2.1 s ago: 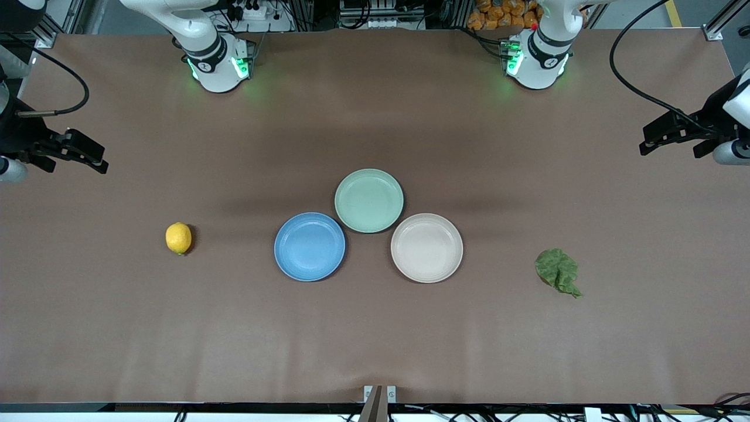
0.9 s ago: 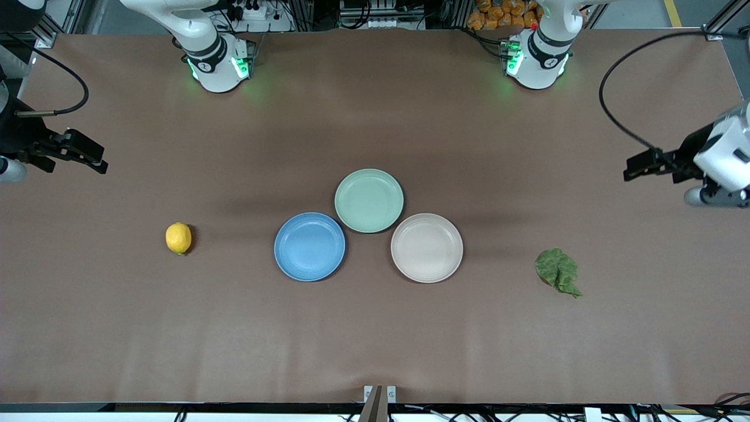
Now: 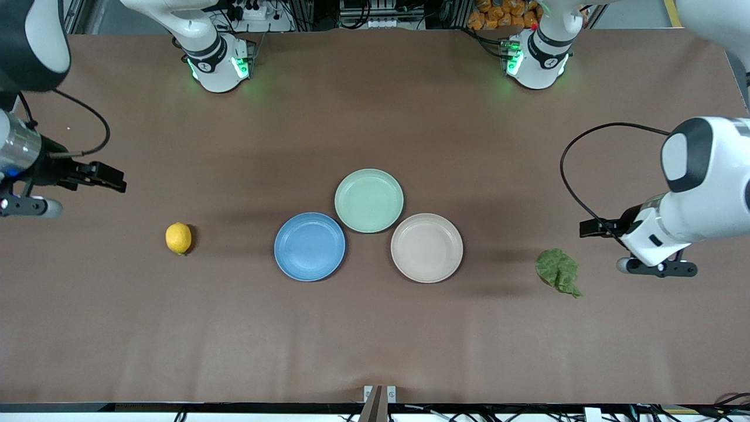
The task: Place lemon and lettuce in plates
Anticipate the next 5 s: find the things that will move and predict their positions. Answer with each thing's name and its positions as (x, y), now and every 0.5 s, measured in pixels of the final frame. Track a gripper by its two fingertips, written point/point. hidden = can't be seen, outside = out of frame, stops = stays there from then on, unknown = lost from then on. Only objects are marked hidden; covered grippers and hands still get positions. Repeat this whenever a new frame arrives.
green lettuce leaf: (558, 271) (558, 271) (558, 271) (558, 271) (558, 271) (557, 271) (556, 273) (559, 277) (570, 281) (566, 275) (557, 261)
robot's left gripper: (582, 234)/(620, 236) (571, 250)/(609, 254) (559, 272)/(594, 272) (560, 281)/(592, 277) (549, 281)/(579, 276) (543, 281)/(573, 276) (548, 283)/(559, 281) (559, 286)/(562, 285) (565, 292)/(567, 291) (557, 281)/(560, 281) (552, 264)/(554, 264)
robot's right gripper: (79, 186)/(123, 188) (91, 201)/(130, 205) (109, 219)/(145, 223) (117, 232)/(152, 236) (129, 242)/(162, 245) (140, 244)/(171, 248) (154, 243)/(183, 247) (163, 241)/(191, 245) (170, 240)/(191, 243) stops

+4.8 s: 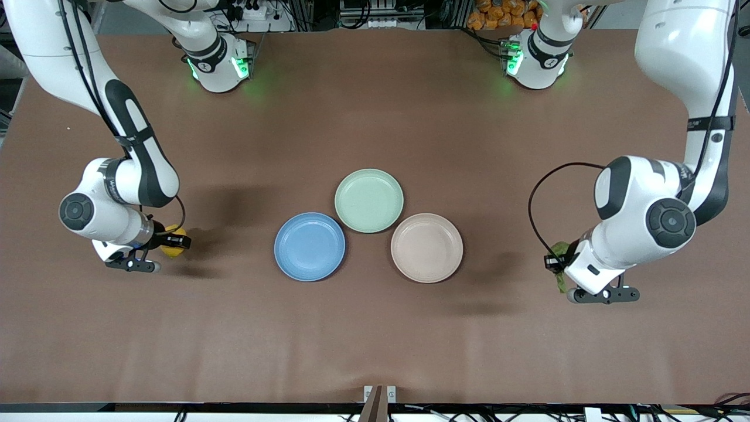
yellow lemon: (172, 241) (194, 251) (235, 253) (265, 251) (289, 248) (303, 245) stops
green lettuce leaf: (562, 265) (543, 251) (504, 237) (468, 242) (438, 249) (424, 259) (418, 264) stops
robot's left gripper: (554, 270)/(557, 270) (536, 256)/(538, 256) (497, 244)/(499, 244) (456, 239)/(458, 239) (432, 253)/(435, 252) (421, 254)/(448, 247) (434, 255)/(467, 249) (464, 258)/(500, 252) (494, 248)/(531, 243) (526, 232)/(565, 227) (542, 214)/(580, 208)
robot's right gripper: (169, 243)/(187, 245) (188, 253)/(207, 255) (229, 253)/(248, 257) (262, 254)/(280, 258) (287, 246)/(306, 248) (301, 246)/(319, 247) (294, 247)/(324, 249) (280, 251)/(311, 256) (233, 256)/(266, 263) (189, 249)/(223, 256) (152, 245)/(188, 252)

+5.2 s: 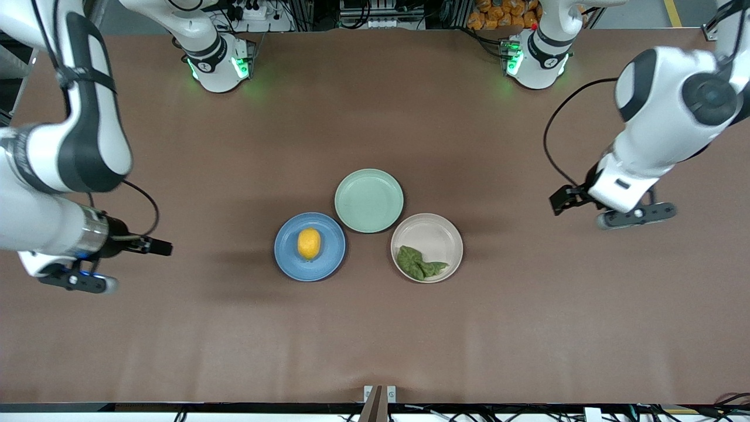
robot's left gripper: (556, 212)/(594, 206) (579, 203)/(622, 200) (605, 174)/(654, 175) (613, 154)/(663, 155) (621, 146)/(672, 149) (625, 146)/(677, 149) stops
robot's right gripper: (133, 243)/(170, 250) (109, 215)/(146, 223) (98, 193)/(135, 200) (97, 187)/(133, 195) (53, 173)/(91, 183) (16, 147)/(64, 158) (10, 117)/(59, 130) (15, 105)/(64, 117) (24, 121)/(73, 131) (36, 137)/(85, 145) (40, 143)/(88, 151)

